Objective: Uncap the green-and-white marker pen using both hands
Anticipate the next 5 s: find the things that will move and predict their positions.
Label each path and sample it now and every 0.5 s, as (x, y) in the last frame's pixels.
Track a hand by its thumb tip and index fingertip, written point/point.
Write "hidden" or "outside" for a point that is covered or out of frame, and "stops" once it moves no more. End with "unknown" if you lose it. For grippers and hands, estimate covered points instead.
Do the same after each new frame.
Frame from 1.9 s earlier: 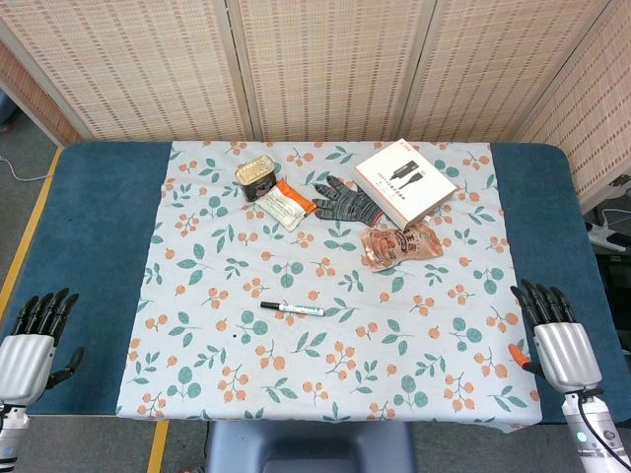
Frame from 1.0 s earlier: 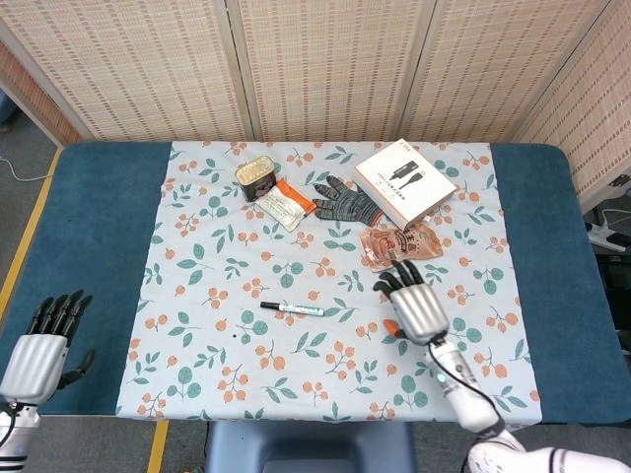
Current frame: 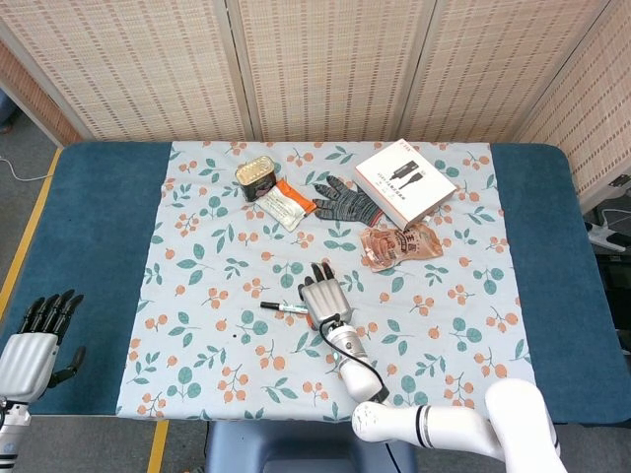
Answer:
black marker cap: (270, 305) (269, 308) (269, 316) (266, 319) (268, 314) stops
left robot hand: (83, 348)/(82, 296) (81, 347)/(80, 295) (81, 346)/(80, 295) (81, 346)/(80, 295) (82, 347)/(82, 295) (109, 345)/(113, 296) (182, 337)/(190, 307) (249, 324)/(255, 299) (256, 316)/(262, 292) (258, 317)/(261, 297) (258, 318)/(261, 299)
right robot hand: (308, 317)/(301, 297) (301, 317)/(295, 300) (297, 319)/(291, 305) (292, 320)/(287, 307) (294, 321)/(289, 307) (300, 315)/(294, 302) stops

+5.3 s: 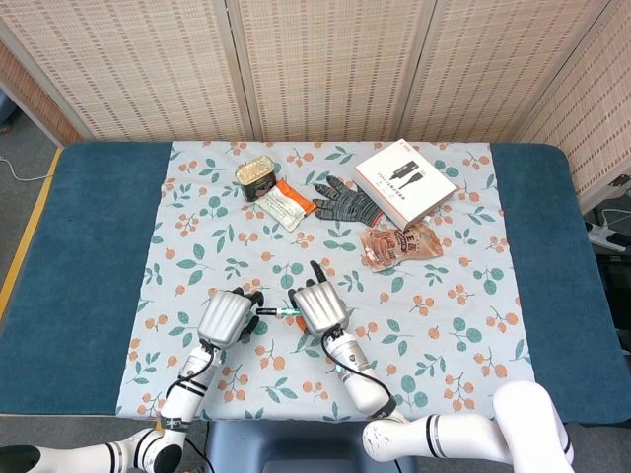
black marker cap: (266, 311) (265, 312) (264, 313) (264, 313) (262, 313) (262, 313) (262, 312) (262, 312) (262, 310) (261, 308) (251, 303)
left robot hand: (257, 318)/(261, 300) (259, 318)/(262, 301) (260, 320)/(264, 303) (261, 320)/(265, 303) (259, 318)/(263, 305) (259, 318)/(262, 304) (258, 318)/(262, 303) (258, 317)/(260, 305) (257, 315)/(259, 304) (255, 312)/(257, 302) (246, 308)/(248, 297)

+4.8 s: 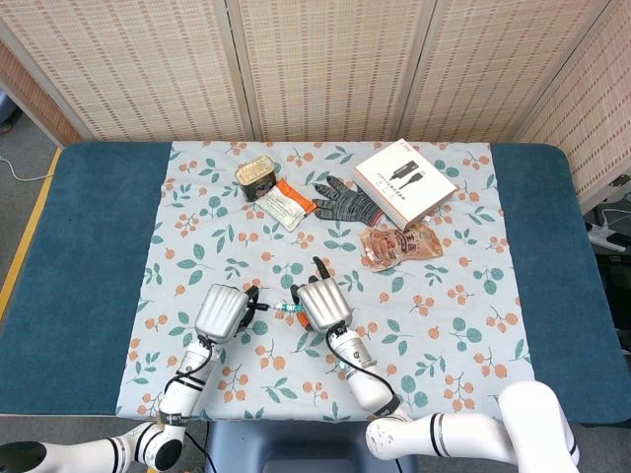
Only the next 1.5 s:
green-and-white marker pen: (300, 308) (308, 312) (314, 310) (315, 313)
black marker cap: (258, 306) (240, 299) stops
left robot hand: (252, 310)/(254, 301) (236, 304)/(238, 293) (232, 306)/(239, 288) (209, 320)/(218, 287)
right robot hand: (299, 313)/(296, 302) (307, 318)/(305, 305) (315, 314)/(300, 277) (371, 323)/(354, 277)

